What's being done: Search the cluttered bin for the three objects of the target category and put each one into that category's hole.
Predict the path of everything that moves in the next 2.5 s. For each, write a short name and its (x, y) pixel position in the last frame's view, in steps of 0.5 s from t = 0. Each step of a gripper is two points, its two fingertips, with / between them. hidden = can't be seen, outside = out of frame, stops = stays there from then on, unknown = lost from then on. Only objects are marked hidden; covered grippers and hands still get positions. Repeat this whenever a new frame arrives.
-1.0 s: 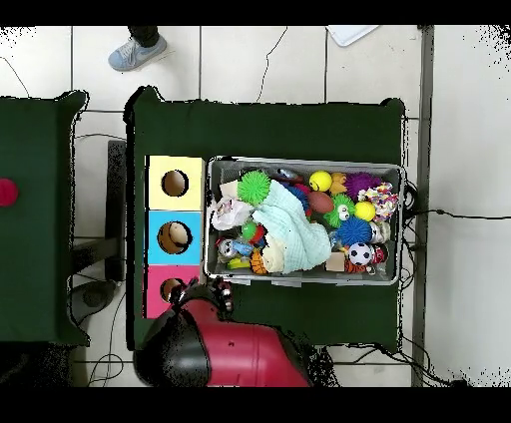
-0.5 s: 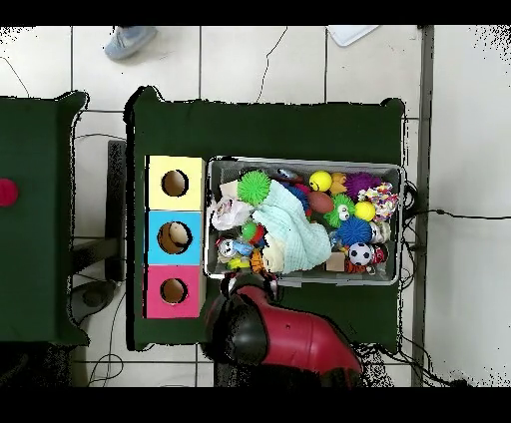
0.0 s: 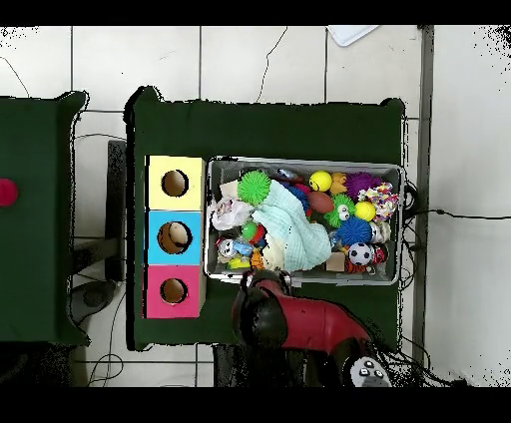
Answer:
gripper: (263, 268)/(279, 267) (260, 263)/(274, 260) (262, 264)/(276, 260) (268, 264)/(281, 259) (285, 267)/(299, 262) (285, 256)/(299, 252)

